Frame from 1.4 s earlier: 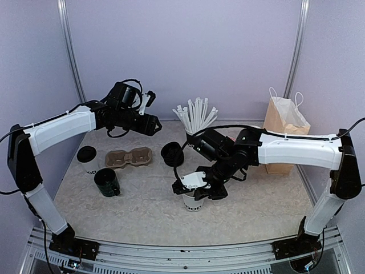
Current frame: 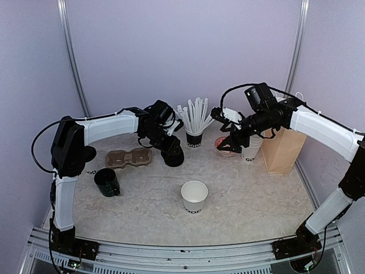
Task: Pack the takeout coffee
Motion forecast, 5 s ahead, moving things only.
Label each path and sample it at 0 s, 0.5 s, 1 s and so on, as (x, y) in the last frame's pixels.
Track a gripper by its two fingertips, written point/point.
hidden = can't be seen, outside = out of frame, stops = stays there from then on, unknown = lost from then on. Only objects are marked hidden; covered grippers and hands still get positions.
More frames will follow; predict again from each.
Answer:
black cup lid: (172, 153) (172, 153) (172, 153) (171, 152) (167, 140) (179, 121) (188, 117) (190, 117) (189, 117) (188, 118) (190, 122)
robot's left gripper: (169, 149)/(179, 154) (172, 152)/(178, 154) (174, 153)/(178, 155) (174, 154)/(176, 155) (172, 148)/(174, 149) (184, 119)/(185, 120) (189, 122)/(189, 122) (188, 118)/(188, 118) stops
robot's right gripper: (218, 148)/(222, 131) (215, 149)/(218, 134) (215, 150)/(217, 136) (215, 150)/(217, 137) (216, 152)/(218, 138) (219, 132)/(226, 114) (206, 113)/(207, 99) (195, 121)/(195, 110) (195, 121)/(192, 112) (191, 123)/(190, 113) (190, 123)/(189, 114)

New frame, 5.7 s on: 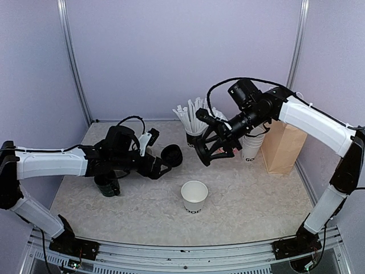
white paper cup: (194, 197) (193, 198) (188, 203) (188, 203) (188, 203) (189, 205) stops
black cup lid: (202, 152) (196, 184) (196, 189) (193, 193) (191, 195) (190, 196) (190, 198) stops
robot's left gripper: (155, 160)/(171, 167) (163, 184)/(176, 190) (167, 188)/(179, 194) (158, 195)/(171, 201) (165, 201)/(175, 206) (166, 201)/(177, 206) (168, 200)/(179, 204) (169, 199)/(180, 203) (162, 195)/(175, 200) (150, 149)/(169, 158) (171, 161)/(183, 168)
robot's right gripper: (205, 158)/(202, 143) (201, 192)/(196, 177) (199, 194)/(194, 179) (197, 200)/(190, 184) (196, 201)/(189, 185) (195, 203)/(188, 186) (195, 206)/(187, 189) (194, 210)/(185, 191) (197, 209)/(186, 184) (206, 169)/(205, 144) (213, 184)/(214, 174)

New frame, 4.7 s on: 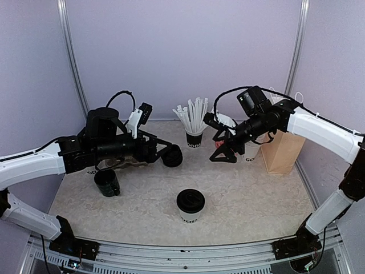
white paper cup: (190, 206) (190, 206) (190, 206) (190, 206) (189, 205) (190, 203) (192, 200) (191, 200) (190, 200) stops
black cup lid: (190, 200) (190, 200) (191, 200) (190, 200) (190, 200) (191, 197) (192, 195) (191, 195) (190, 194) stops
robot's left gripper: (156, 138)/(171, 146) (172, 181)/(184, 190) (175, 195)/(187, 203) (177, 195)/(187, 202) (179, 197)/(186, 202) (181, 190)/(188, 197) (182, 172)/(192, 183) (161, 129)/(181, 140) (156, 133)/(174, 142) (163, 179)/(179, 198) (177, 183)/(191, 202)
robot's right gripper: (211, 160)/(214, 141) (212, 192)/(212, 186) (207, 195)/(206, 192) (203, 197)/(202, 196) (203, 199)/(203, 199) (204, 199)/(204, 199) (209, 195)/(208, 190) (210, 207)/(210, 190) (201, 208)/(201, 191) (198, 206)/(200, 189) (209, 197)/(209, 180)

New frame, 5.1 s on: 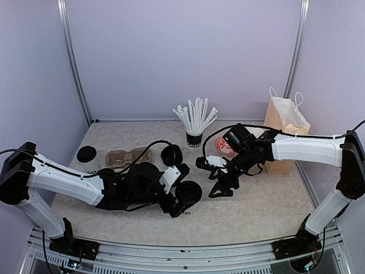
white paper cup: (188, 198) (192, 177) (195, 164) (198, 160) stops
black cup lid: (189, 192) (193, 170) (196, 156) (198, 153) stops
cardboard cup carrier: (129, 158) (129, 158) (129, 158) (129, 158) (129, 158) (129, 158) (129, 158) (130, 159) (134, 161) (138, 163) (140, 164)
robot's left gripper: (179, 183)/(194, 203) (185, 172)/(199, 188) (189, 148)/(204, 158) (191, 147)/(207, 158) (184, 137)/(202, 147) (139, 122)/(154, 123) (120, 151)/(121, 151) (124, 166)/(127, 166) (135, 167)/(142, 169) (136, 156)/(146, 159) (135, 161)/(143, 164)
robot's right gripper: (210, 196)/(211, 179) (214, 190)/(215, 173) (217, 186)/(219, 169) (217, 186)/(220, 169) (218, 182)/(221, 165) (218, 170)/(221, 153) (217, 171)/(220, 154) (217, 172)/(220, 155) stops

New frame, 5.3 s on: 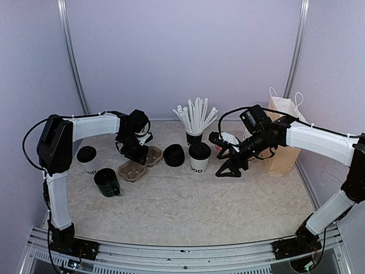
cardboard cup carrier: (140, 164) (140, 163) (137, 156) (135, 144) (136, 144) (137, 144) (137, 144) (136, 132) (133, 110) (128, 92) (136, 127)
brown paper bag: (285, 136) (285, 136) (285, 136) (285, 136) (285, 136) (286, 135) (288, 134) (278, 126) (259, 114) (221, 155) (210, 169)
robot's left gripper: (138, 161)/(144, 164) (137, 162)/(144, 165) (135, 160)/(141, 162) (130, 141)/(137, 144) (133, 143)/(140, 146) (133, 144)/(140, 146) (134, 144)/(141, 147) (135, 132)/(142, 135) (133, 109)/(140, 111) (122, 91)/(130, 93) (130, 81)/(135, 86)
robot's right gripper: (217, 175)/(219, 158) (217, 175)/(219, 158) (223, 150)/(227, 133) (289, 90)/(305, 81) (293, 112)/(309, 108) (293, 108)/(304, 106) (299, 113)/(299, 113) (308, 87)/(308, 87) (294, 73)/(294, 73) (240, 117)/(240, 117) (207, 153)/(207, 153)

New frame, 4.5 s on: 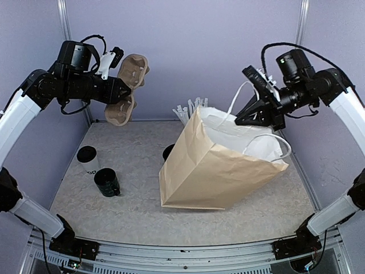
cardboard cup carrier: (127, 90) (137, 130) (145, 169) (147, 194) (147, 195) (147, 195) (147, 195) (144, 183) (146, 132) (161, 101) (178, 126)
brown paper bag: (218, 162) (210, 170) (202, 177) (199, 176) (221, 173) (211, 171) (209, 168) stops
robot's left gripper: (122, 90)/(130, 92) (131, 81)/(135, 86) (181, 105)/(182, 114) (159, 115)/(169, 123) (131, 158)/(150, 162) (134, 193)/(155, 199) (136, 201)/(153, 206) (134, 198)/(148, 201) (127, 151)/(140, 149) (149, 104)/(153, 109) (161, 105)/(164, 112)
robot's right gripper: (235, 122)/(235, 122) (207, 154)/(207, 153) (204, 152)/(204, 152) (205, 150)/(205, 149) (222, 144)/(222, 143) (222, 144)/(221, 142) (222, 143)/(221, 139) (227, 139)/(225, 131) (227, 117)/(225, 105) (210, 86)/(210, 78) (198, 85)/(195, 82)

